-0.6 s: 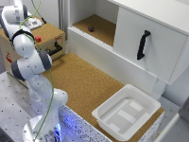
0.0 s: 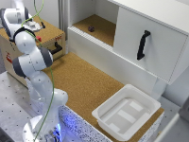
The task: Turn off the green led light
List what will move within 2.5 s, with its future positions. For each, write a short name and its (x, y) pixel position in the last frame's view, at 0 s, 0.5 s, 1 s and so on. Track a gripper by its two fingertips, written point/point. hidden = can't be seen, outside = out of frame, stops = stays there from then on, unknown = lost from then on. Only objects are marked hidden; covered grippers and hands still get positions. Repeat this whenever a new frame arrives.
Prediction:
gripper: (23, 36)/(22, 36) (24, 38)/(24, 38) (24, 38)/(24, 38) (27, 31)/(23, 32) (30, 29)/(19, 31) (33, 28)/(22, 31)

